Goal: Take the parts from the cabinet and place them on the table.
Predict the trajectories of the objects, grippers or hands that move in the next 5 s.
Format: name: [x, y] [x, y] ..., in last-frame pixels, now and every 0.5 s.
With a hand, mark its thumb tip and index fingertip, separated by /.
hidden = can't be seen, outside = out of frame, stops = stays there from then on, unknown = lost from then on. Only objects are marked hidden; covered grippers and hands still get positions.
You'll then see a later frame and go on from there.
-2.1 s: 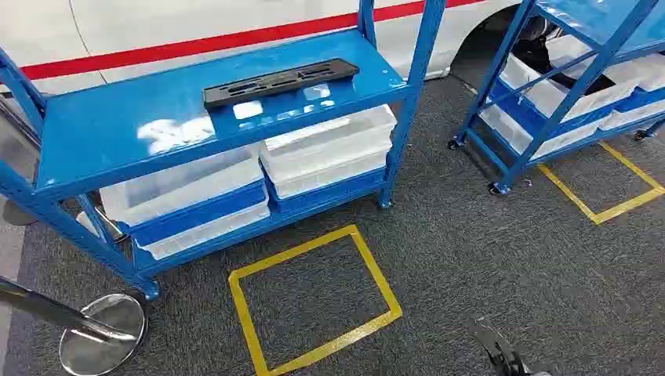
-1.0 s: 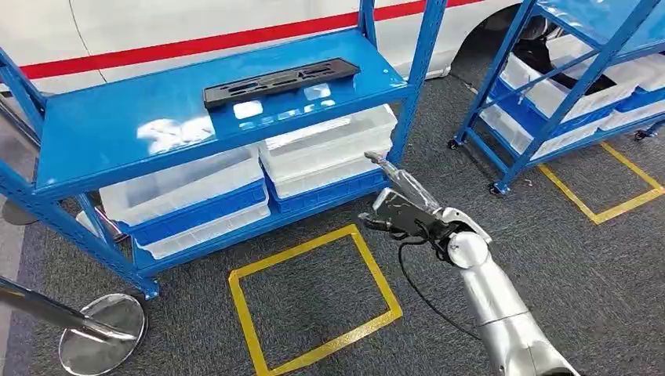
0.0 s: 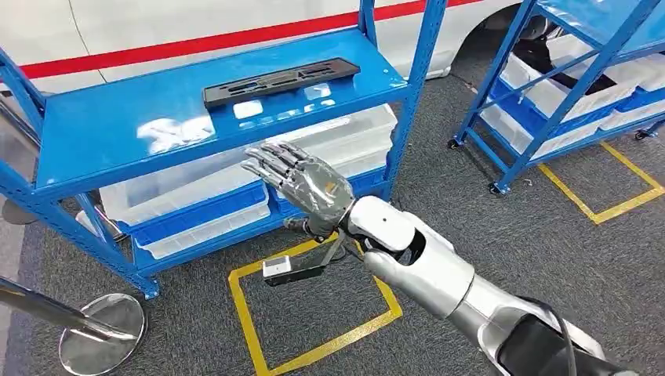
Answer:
black plastic license plate holder: [282, 82] [288, 83] [291, 93] [294, 104] [289, 114] [300, 134] [312, 151] [323, 165] [333, 179] stops
right robot hand: [285, 223]/[241, 165] [288, 231]/[243, 178] [289, 231]/[245, 178] [291, 232]/[247, 178] [293, 223]/[255, 168] [297, 218]/[262, 163] [302, 219]/[269, 166] [309, 216]/[282, 167] [317, 213]/[295, 169] [330, 210]/[313, 172] [344, 206]/[334, 178]

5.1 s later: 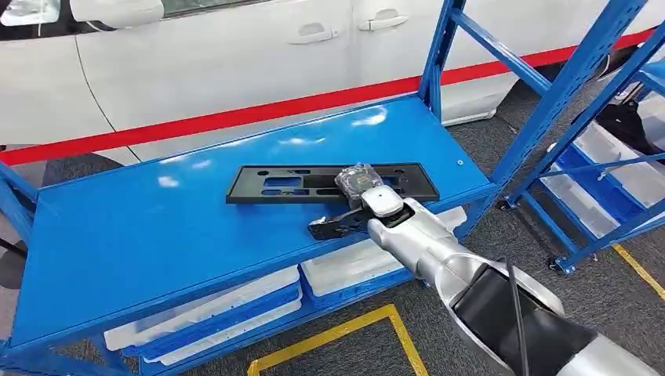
black plastic license plate holder: [332, 184] [301, 173] [270, 163] [239, 153] [236, 160] [221, 162] [215, 161] [211, 159] [176, 158] [185, 167] [192, 169]
right robot hand: [347, 206]/[338, 180] [334, 201]/[318, 169] [320, 197]/[298, 159] [306, 192]/[279, 149] [309, 193]/[279, 151] [300, 191]/[270, 150] [298, 190]/[267, 148] [292, 190]/[260, 146] [258, 187]/[224, 143] [267, 192]/[231, 150] [281, 186]/[240, 148]

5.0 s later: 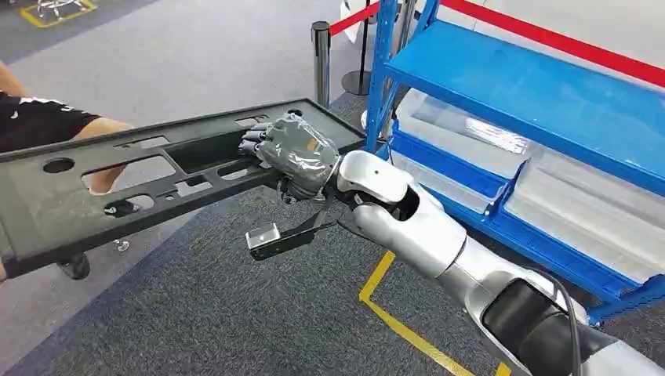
black plastic license plate holder: [192, 169] [195, 166] [191, 165] [196, 162] [211, 160] [219, 155] [184, 153] [172, 152] [166, 152] [166, 150] [157, 146]
right robot hand: [281, 186]/[240, 148] [281, 185]/[242, 145] [277, 184]/[238, 144] [280, 183]/[241, 144] [293, 182]/[255, 144] [299, 179]/[263, 140] [271, 176]/[230, 134] [266, 175]/[222, 134] [261, 173]/[217, 133] [260, 172]/[216, 131] [250, 169]/[205, 128]

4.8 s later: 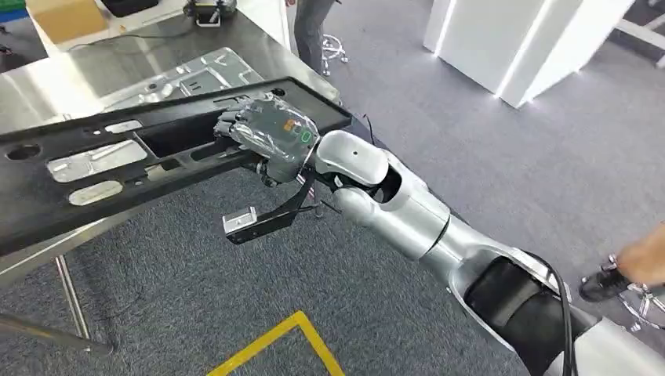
black plastic license plate holder: [166, 149] [151, 145] [172, 153] [203, 178] [232, 198] [256, 206] [268, 204] [264, 193] [271, 195] [259, 194] [276, 180]
right robot hand: [260, 170]/[215, 129] [242, 167]/[196, 127] [249, 170]/[208, 134] [261, 191]/[226, 162] [277, 209]/[248, 185] [285, 218]/[262, 192] [283, 217]/[268, 183] [262, 207]/[255, 157] [243, 202]/[238, 149] [234, 203]/[229, 148] [196, 223]/[176, 148]

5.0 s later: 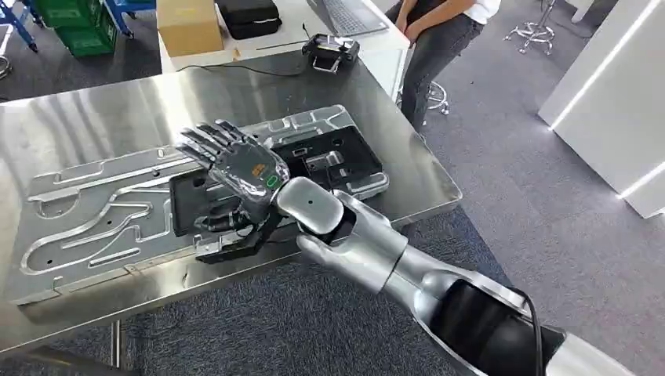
black plastic license plate holder: [276, 180] [272, 163] [299, 134] [286, 109] [293, 90] [293, 73] [271, 55] [221, 47] [154, 47] [71, 54] hidden
right robot hand: [196, 223]/[176, 148] [211, 240]/[178, 151] [248, 230]/[220, 152] [209, 255]/[182, 174] [252, 284]/[241, 219] [364, 327]/[400, 303] outside outside outside outside outside

